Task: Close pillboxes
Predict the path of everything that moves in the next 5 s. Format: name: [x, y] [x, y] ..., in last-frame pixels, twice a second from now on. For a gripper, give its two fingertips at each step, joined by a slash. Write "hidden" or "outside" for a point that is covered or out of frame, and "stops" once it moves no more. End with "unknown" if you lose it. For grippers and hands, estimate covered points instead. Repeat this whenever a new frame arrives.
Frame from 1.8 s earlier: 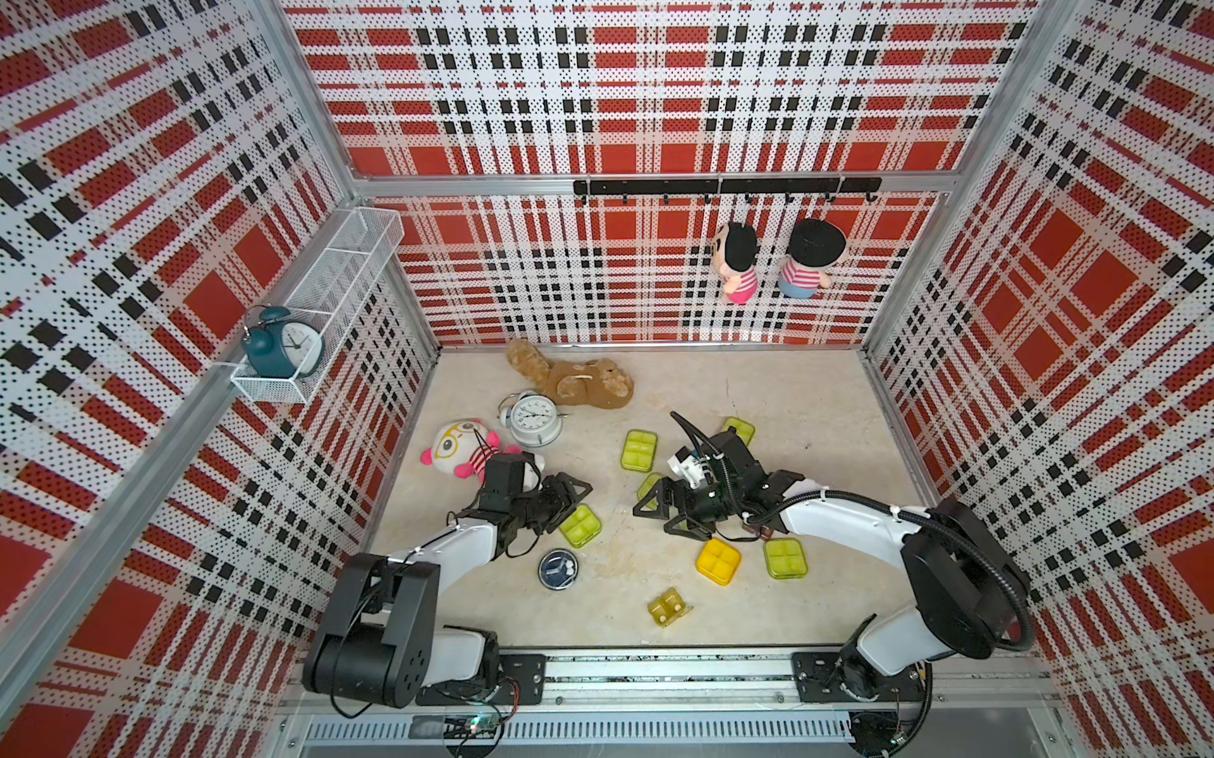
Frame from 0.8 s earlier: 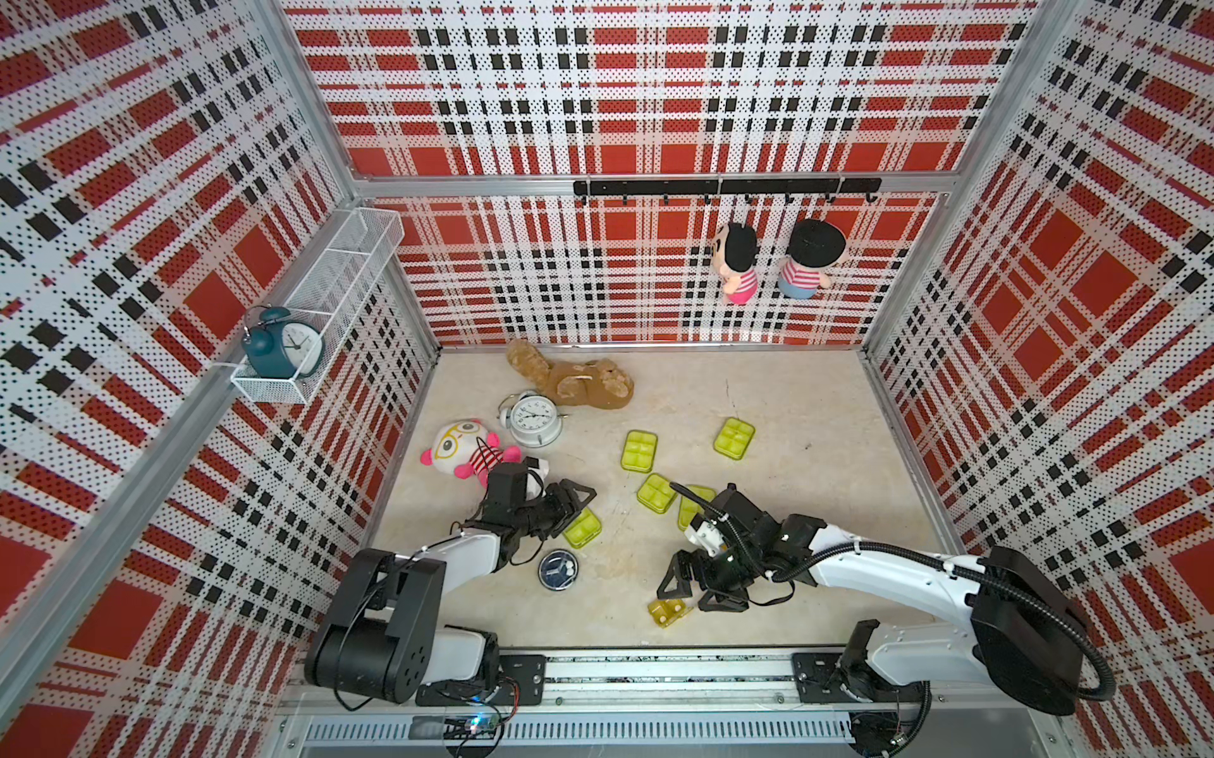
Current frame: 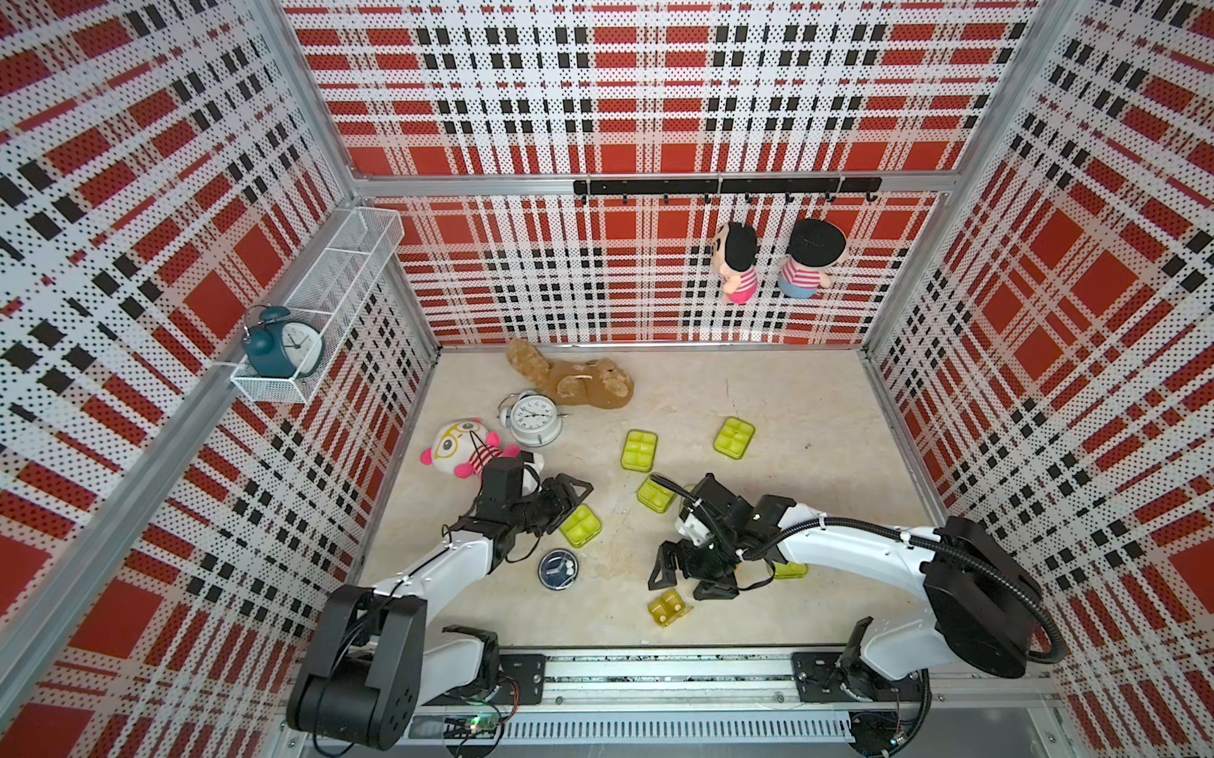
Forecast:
small amber pillbox: [668, 608] [660, 607] [654, 606] [651, 606] [650, 606] [646, 604] [642, 601] stops
robot's left gripper: [576, 505]/[592, 488] [591, 510]/[609, 495] [600, 512]/[619, 498] [605, 515]/[625, 501] [618, 521]/[632, 513] [623, 541]/[624, 541] [614, 571]/[615, 570] [619, 600]/[620, 600] stops
robot's right gripper: [651, 587]/[694, 597] [649, 598]/[692, 612] [634, 589]/[676, 602] [637, 592]/[681, 603] [626, 590]/[669, 601] [614, 586]/[656, 595] [611, 583]/[653, 590] [608, 582]/[648, 590] [626, 598]/[642, 602] [633, 602]/[638, 603] [636, 599]/[640, 600]

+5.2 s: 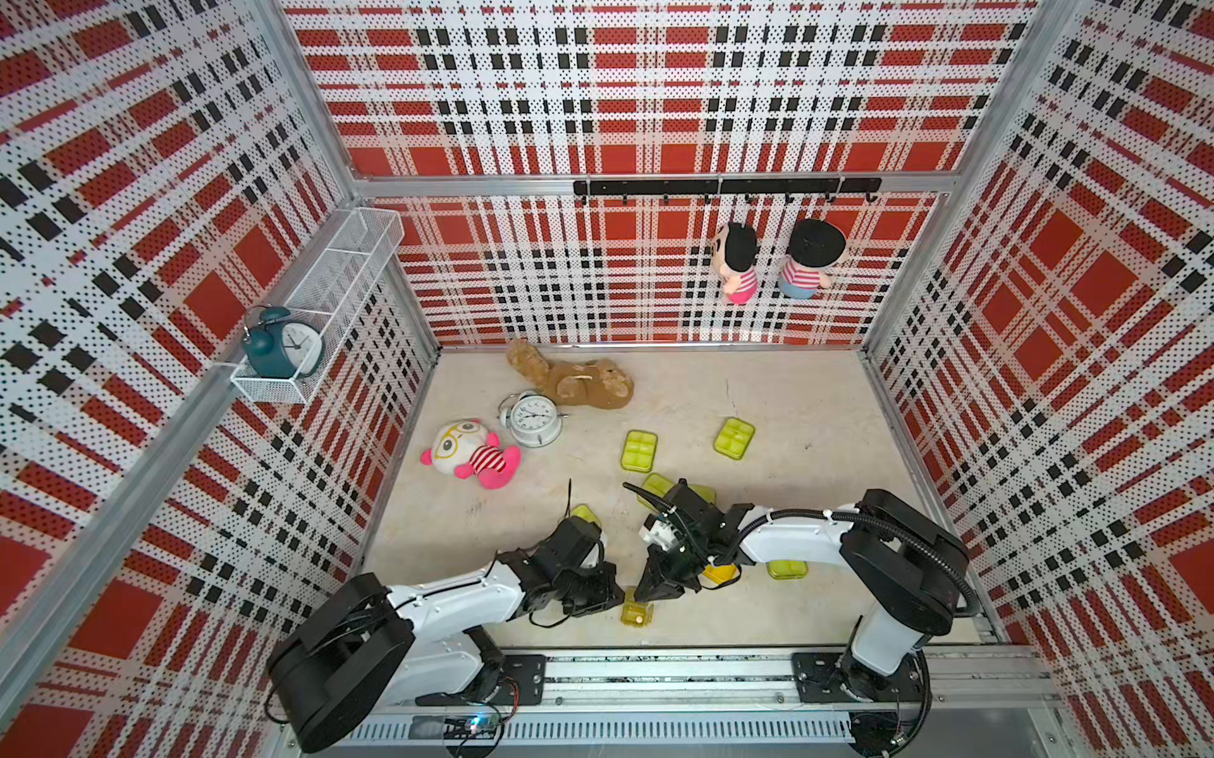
robot's right gripper: [636, 598]/[640, 599] [634, 599]/[635, 600] [638, 598]/[640, 598] [640, 569]/[649, 570] [651, 616]/[658, 615] [627, 629]/[633, 625] [626, 649]/[632, 646] [631, 642]/[637, 639] [638, 630]/[644, 628] stops

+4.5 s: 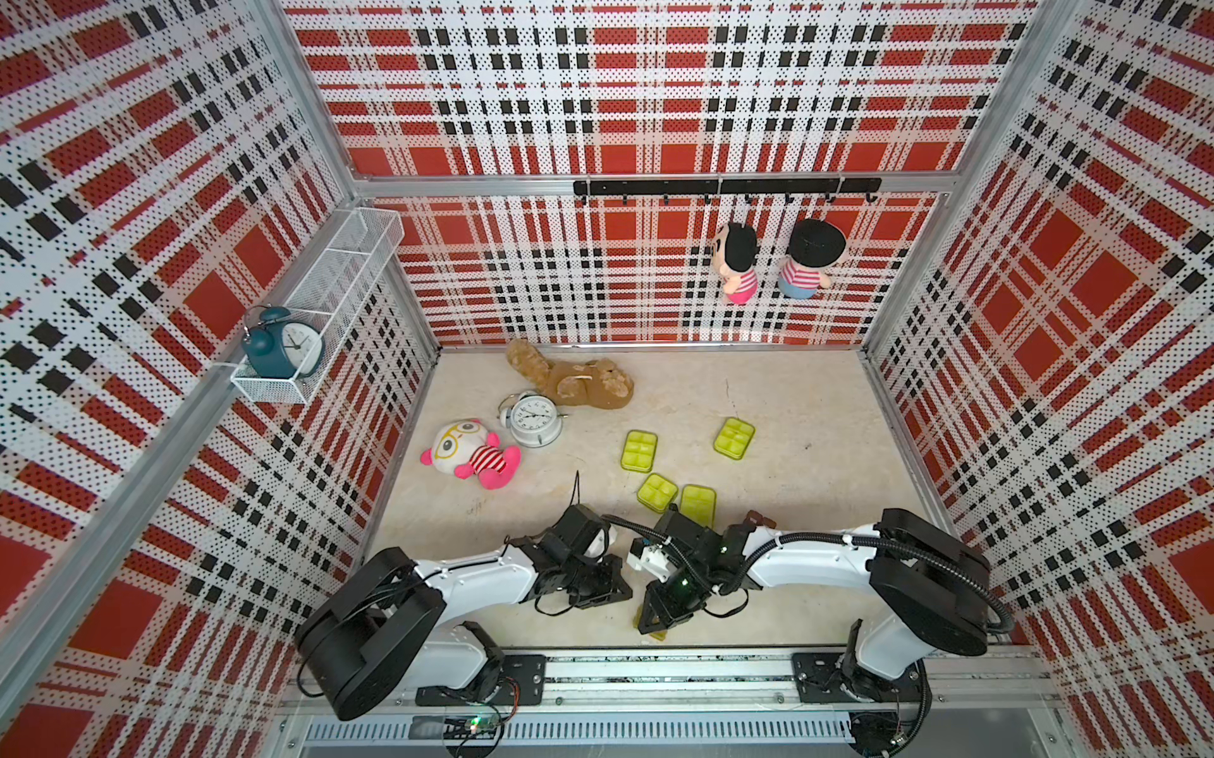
robot's left gripper: [628, 595]/[629, 595] [629, 596]/[630, 595] [629, 596]/[630, 596] [628, 594]/[630, 594] [616, 586]/[627, 583] [606, 577]/[630, 570] [546, 498]/[581, 474] [505, 475]/[539, 445] [446, 455]/[483, 423] [432, 465]/[473, 438] [441, 449]/[486, 431]
robot's right gripper: [641, 630]/[647, 627] [640, 630]/[645, 628] [642, 628]/[646, 627] [641, 619]/[646, 617] [640, 592]/[656, 586] [662, 578]/[695, 576] [650, 511]/[691, 518] [735, 414]/[775, 435] [783, 424]/[833, 427] [784, 431]/[831, 431] [783, 436]/[830, 436]

